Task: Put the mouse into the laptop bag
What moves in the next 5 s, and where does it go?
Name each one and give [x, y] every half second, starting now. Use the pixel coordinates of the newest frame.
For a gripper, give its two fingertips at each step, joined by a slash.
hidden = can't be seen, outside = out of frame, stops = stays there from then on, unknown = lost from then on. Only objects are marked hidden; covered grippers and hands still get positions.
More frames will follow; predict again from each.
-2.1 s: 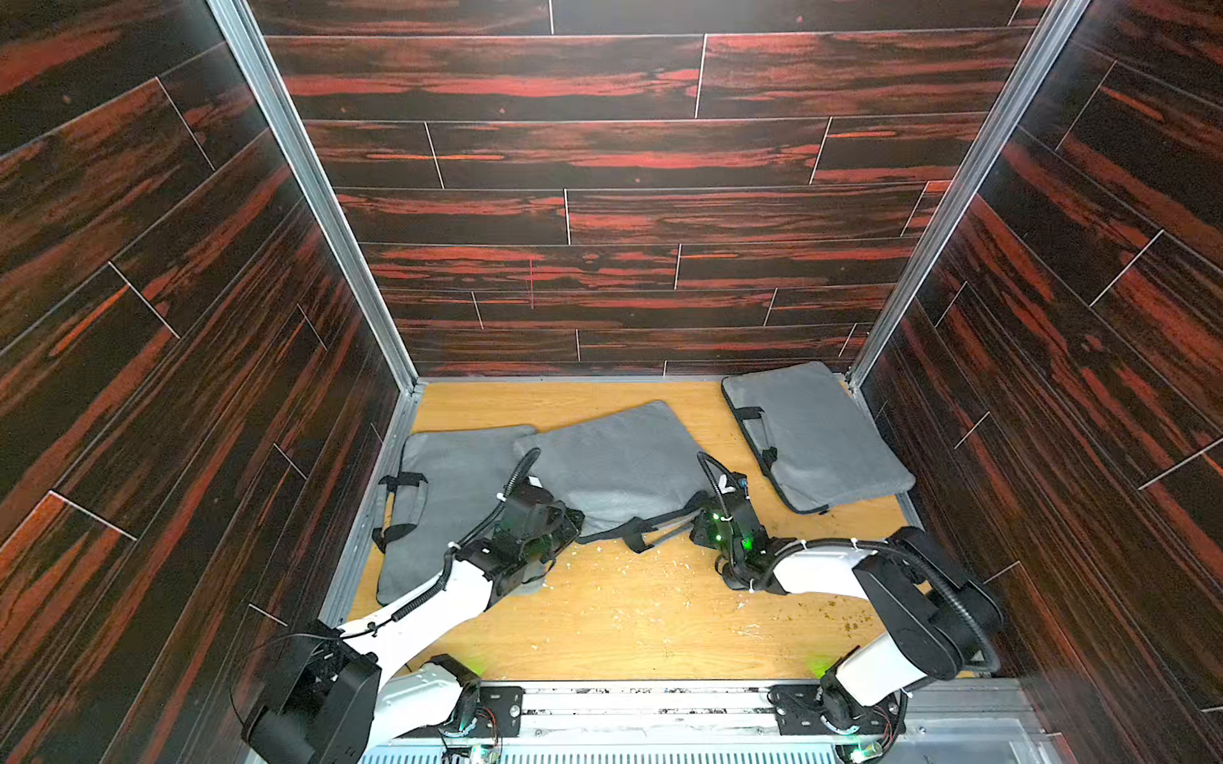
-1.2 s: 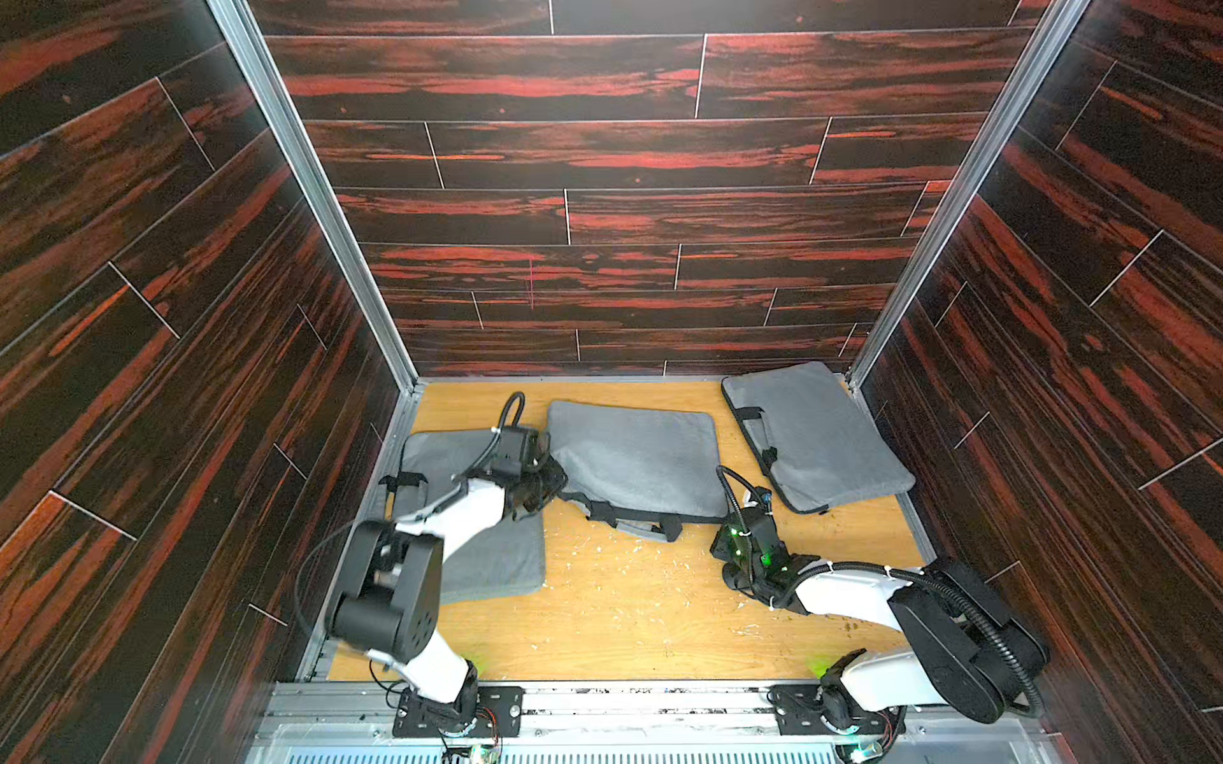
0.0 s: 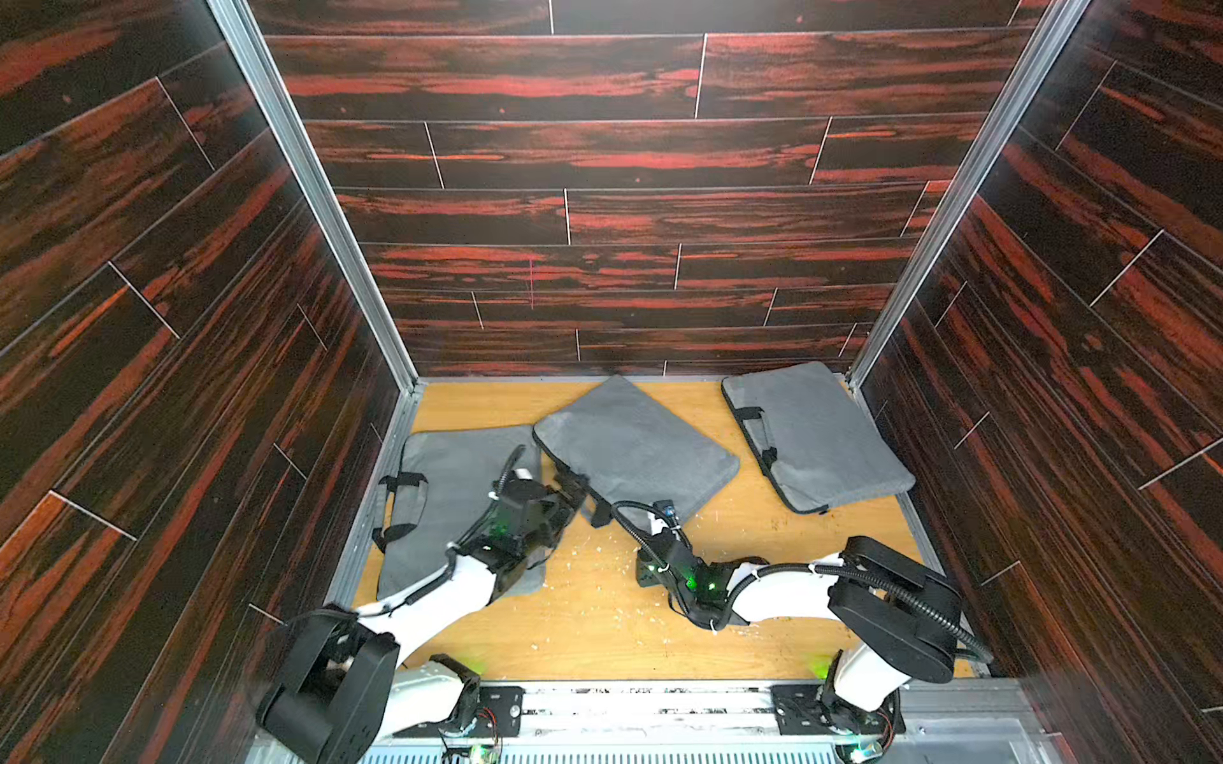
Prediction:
grey laptop bag: [634, 455] [633, 456] [633, 456] [631, 456] [629, 458] [627, 460] [625, 462] [623, 465] [624, 466] [623, 466] [614, 473]
robot's left gripper: [566, 512]/[586, 479] [607, 517]/[618, 492] [613, 526]/[624, 499] [602, 533]/[613, 505] [623, 527]/[624, 525] [619, 531]/[620, 529] [617, 526]/[618, 524] [589, 527]/[608, 500] [565, 521]/[585, 492] [587, 506]/[607, 483] [556, 503]/[584, 481]
robot's right gripper: [642, 546]/[644, 545] [627, 550]/[628, 550] [628, 550]/[630, 549] [626, 547]/[627, 547] [624, 548]/[625, 547] [644, 563]/[645, 562] [655, 551]/[657, 551] [681, 523]/[722, 529] [696, 452]/[733, 462] [676, 469]/[710, 476] [658, 508]/[691, 511]

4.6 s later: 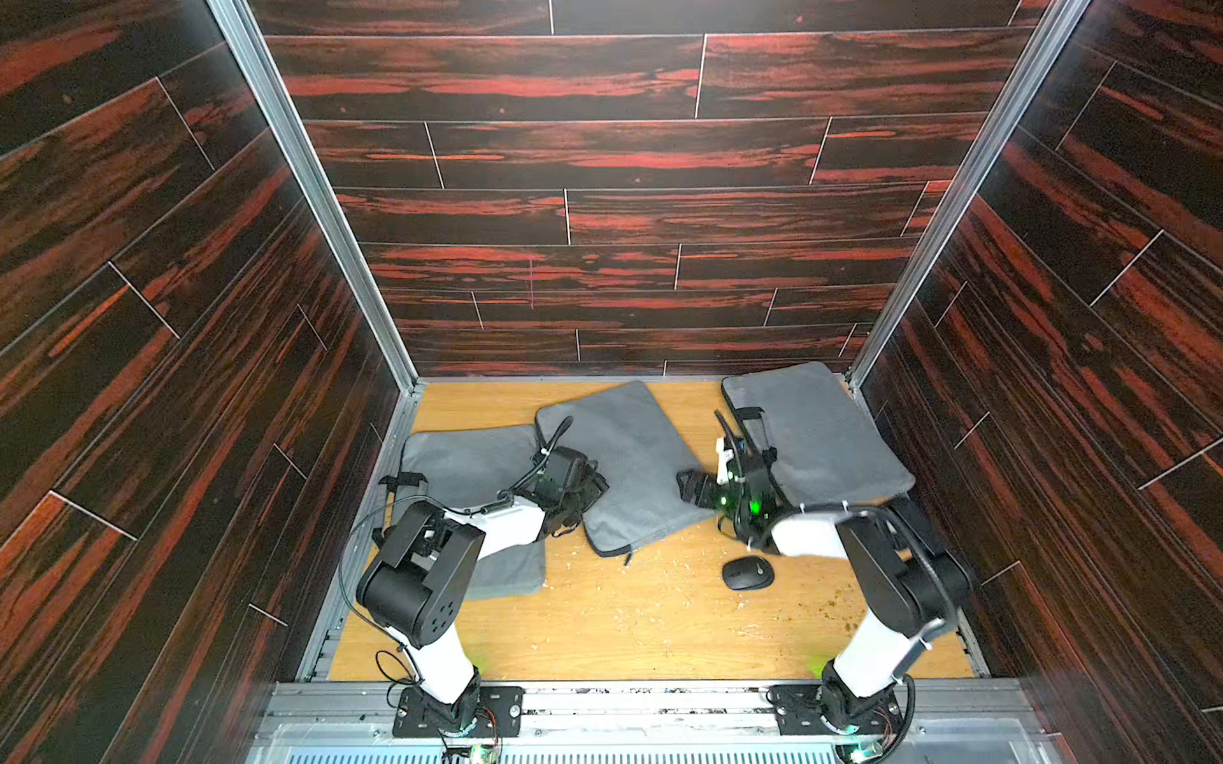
grey laptop bag: [623, 466] [612, 474] [604, 469] [600, 453] stops
robot's left gripper: [584, 503]/[606, 481] [548, 501]/[580, 480] [548, 488]/[582, 472] [541, 471]/[571, 453] [533, 463]/[570, 444] [515, 456]/[555, 432] [515, 490]/[548, 466] [523, 493]/[557, 470] [526, 486]/[560, 463] [550, 484]/[580, 462] [553, 482]/[583, 459]
robot's right gripper: [676, 477]/[710, 483] [654, 511]/[687, 514] [642, 521]/[678, 524] [631, 493]/[667, 498] [634, 481]/[668, 488] [665, 483]/[702, 490] [766, 501]/[801, 528] [785, 503]/[813, 536] [782, 510]/[782, 511] [744, 511]/[746, 513] [794, 495]/[808, 526]

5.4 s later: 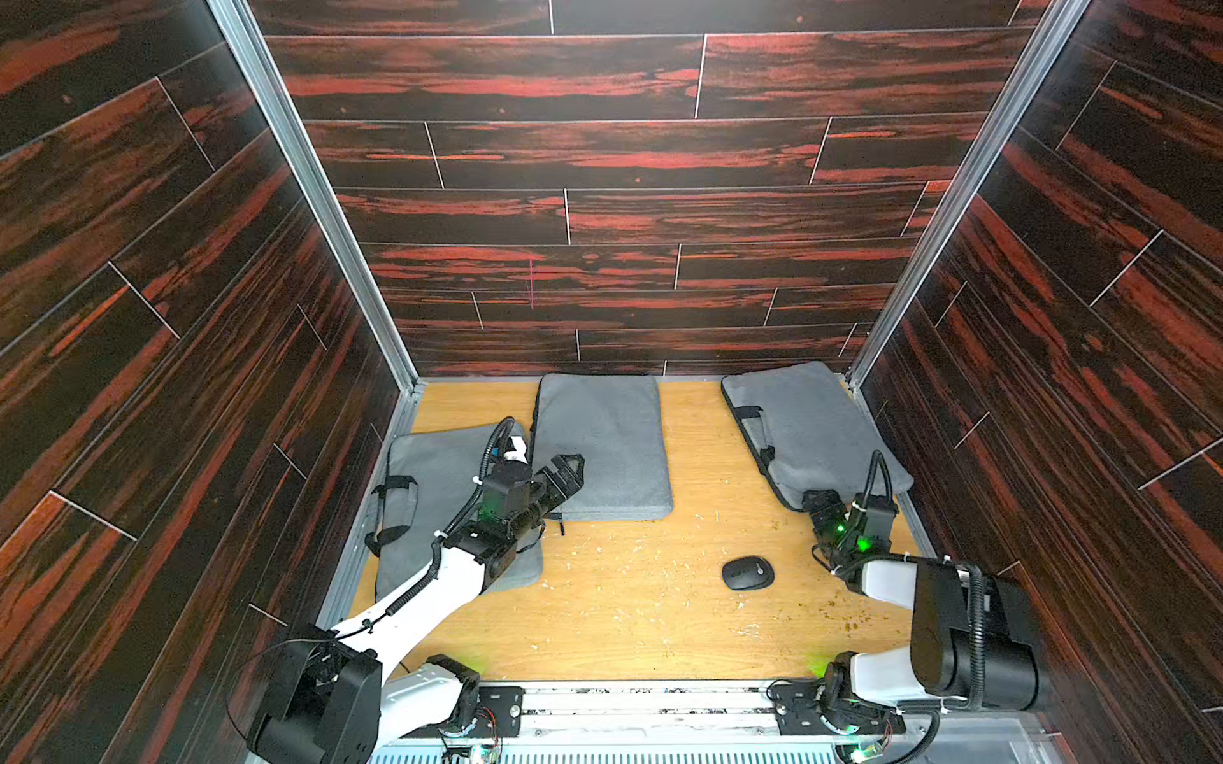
grey laptop bag: [814, 435] [810, 434] [783, 446] [756, 457] stops
robot's left gripper: [551, 482]/[582, 459] [553, 483]/[584, 460] [569, 479]/[596, 457] [606, 481]/[635, 463] [600, 480]/[630, 462] [599, 478]/[629, 460] [599, 477]/[629, 459] [599, 477]/[629, 459] [599, 477]/[629, 459] [600, 477]/[630, 459] [656, 486]/[685, 470]
robot's right gripper: [806, 493]/[819, 525] [809, 503]/[810, 505] [736, 509]/[737, 511] [703, 529]/[720, 539] [688, 525]/[715, 534] [706, 540]/[726, 545] [697, 528]/[713, 531] [705, 545]/[720, 547] [685, 534]/[715, 540] [706, 538]/[708, 539] [732, 539]/[733, 540]

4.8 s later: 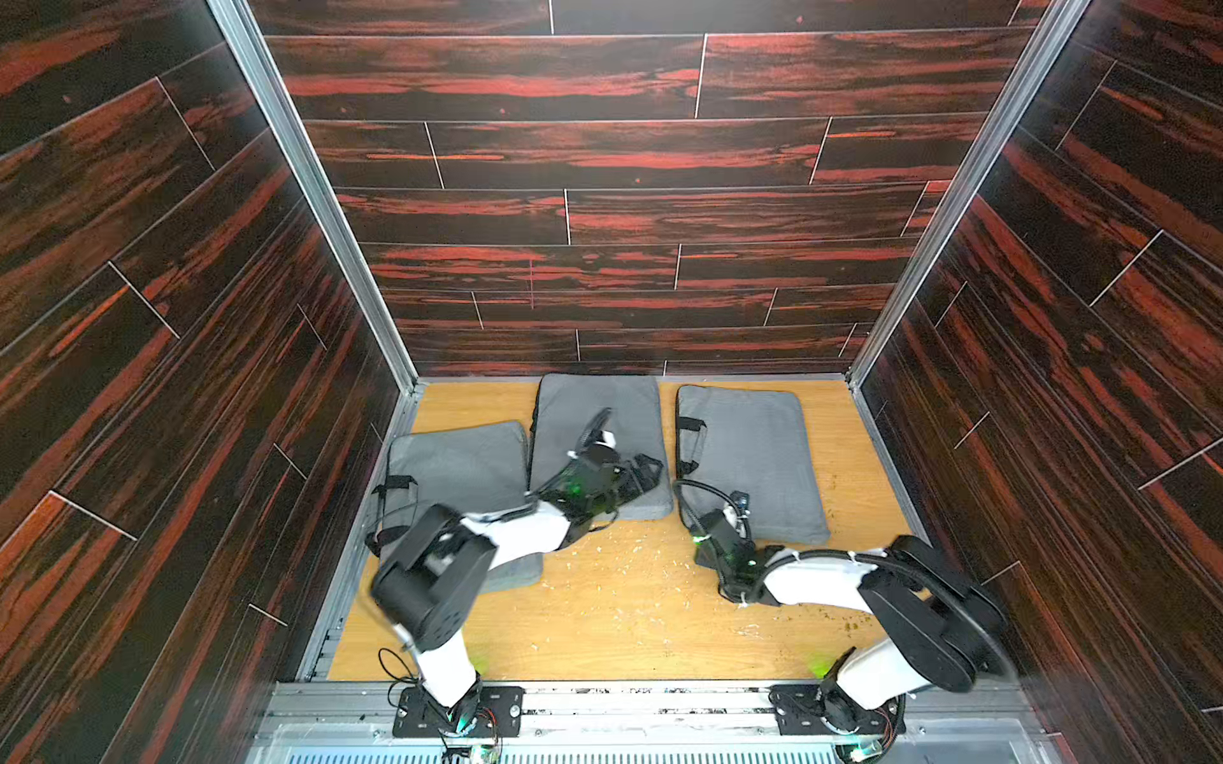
grey laptop bag: [747, 460] [759, 453] [766, 451] [778, 449] [785, 453] [791, 461] [797, 469] [801, 473] [794, 471] [780, 467] [770, 470]
robot's left gripper: [634, 483]/[663, 466] [682, 489]/[712, 475] [722, 494]/[727, 493] [740, 493]/[742, 492] [731, 509]/[753, 502] [703, 486]/[734, 478] [681, 472]/[709, 462] [690, 465]/[718, 458] [706, 456]/[707, 455] [690, 458]/[692, 458] [679, 479]/[680, 478]
robot's right gripper: [715, 539]/[716, 540] [743, 536]/[744, 537] [758, 536]/[759, 536] [739, 534]/[740, 534] [758, 537]/[759, 538] [800, 559]/[801, 560] [814, 569]/[815, 570] [812, 577]/[812, 578] [793, 568]/[794, 569] [789, 557]/[790, 558] [812, 559]/[813, 561]

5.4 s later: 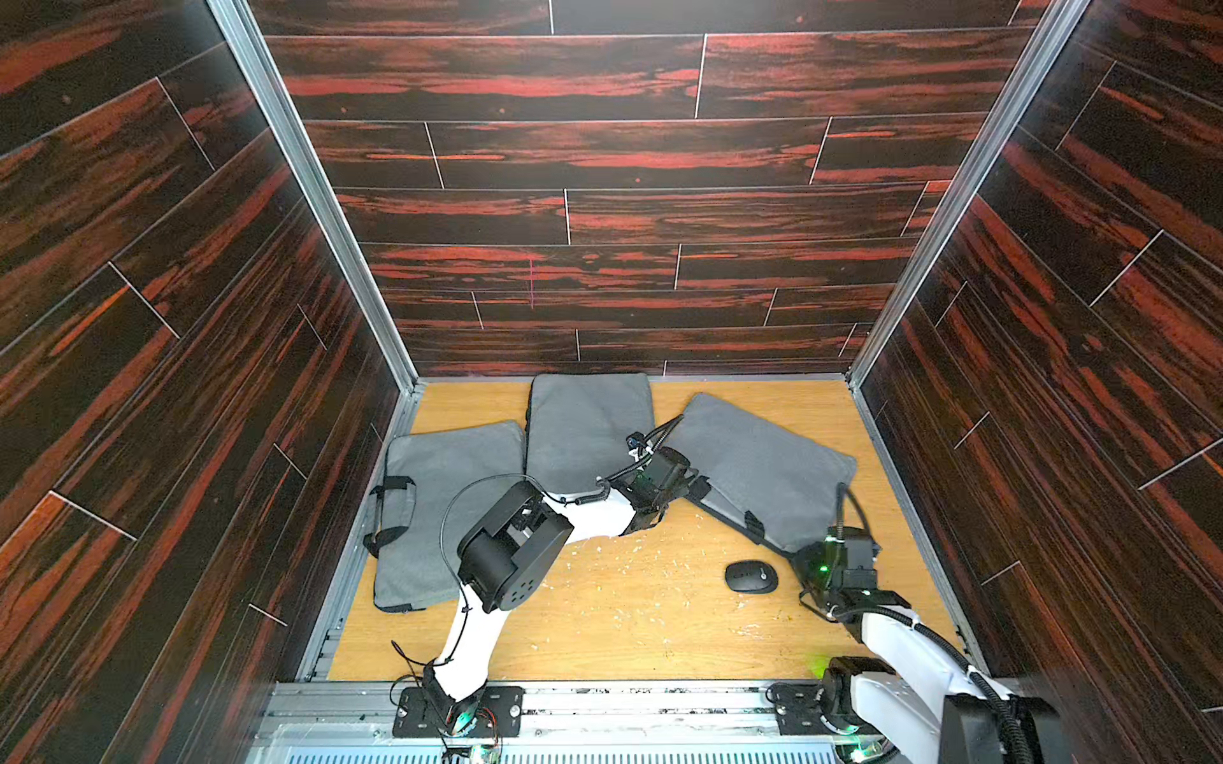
robot's left gripper: [670, 475]/[672, 474] [672, 473]/[673, 472] [654, 484]/[692, 465] [666, 486]/[695, 471] [697, 485]/[699, 484] [702, 490]/[704, 489] [716, 498]/[719, 497] [718, 517]/[753, 512] [679, 490]/[710, 478] [702, 488]/[708, 485] [707, 484]/[710, 483]
robot's right gripper: [793, 559]/[794, 560] [795, 552]/[796, 553] [842, 542]/[842, 544] [851, 553]/[851, 554] [840, 554]/[840, 556] [786, 538]/[786, 539] [777, 517]/[778, 518] [786, 512]/[786, 513] [785, 519]/[785, 520] [774, 523]/[775, 524] [729, 538]/[730, 539]

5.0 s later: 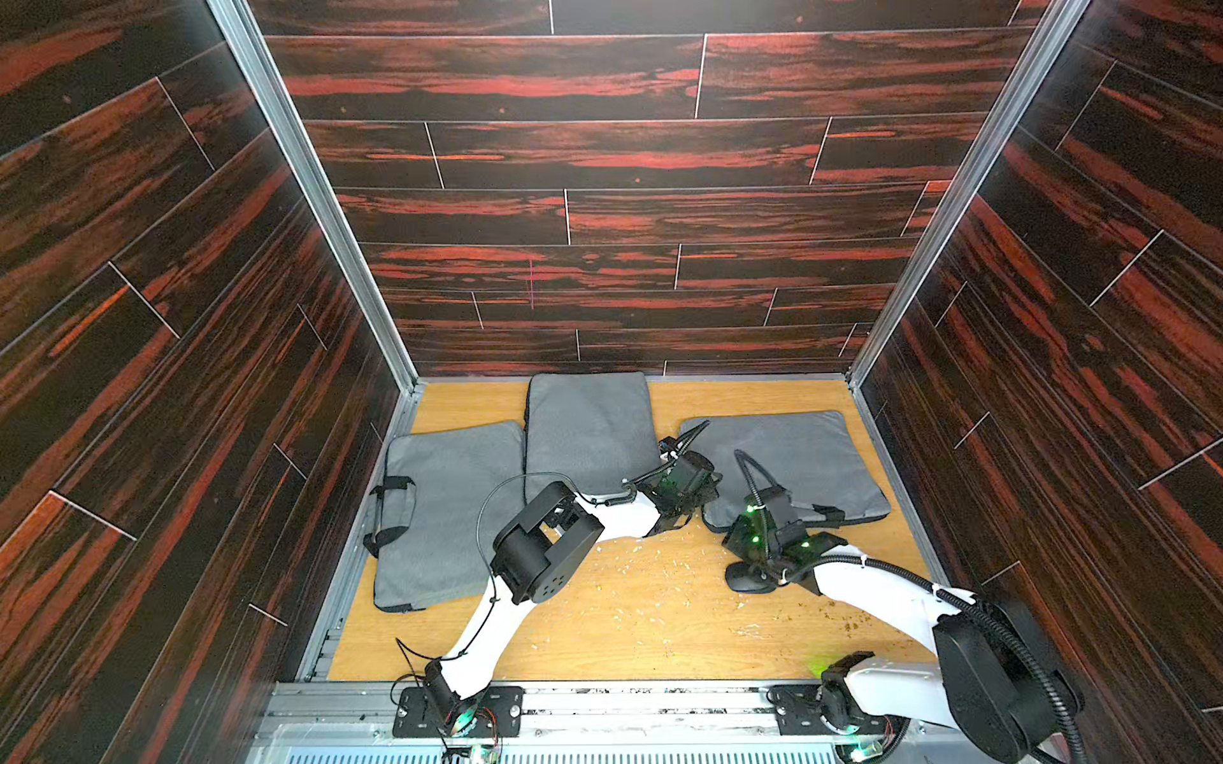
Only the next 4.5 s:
grey laptop bag: [782, 468] [780, 466] [781, 461] [782, 458] [774, 458] [756, 457] [739, 452] [721, 446] stops
robot's left gripper: [707, 484]/[710, 483] [702, 492]/[706, 490] [684, 497]/[725, 484] [704, 489]/[722, 480] [714, 484]/[716, 483] [704, 497]/[707, 496] [718, 497]/[721, 496] [696, 495]/[706, 493] [667, 495]/[706, 482] [682, 490]/[682, 489]
robot's right gripper: [729, 538]/[730, 539] [724, 540]/[725, 540] [772, 539]/[773, 540] [771, 546]/[772, 547] [736, 548]/[737, 549] [748, 545]/[749, 546] [760, 544]/[761, 545] [752, 522]/[753, 523] [761, 528]/[762, 529] [742, 529]/[743, 529]

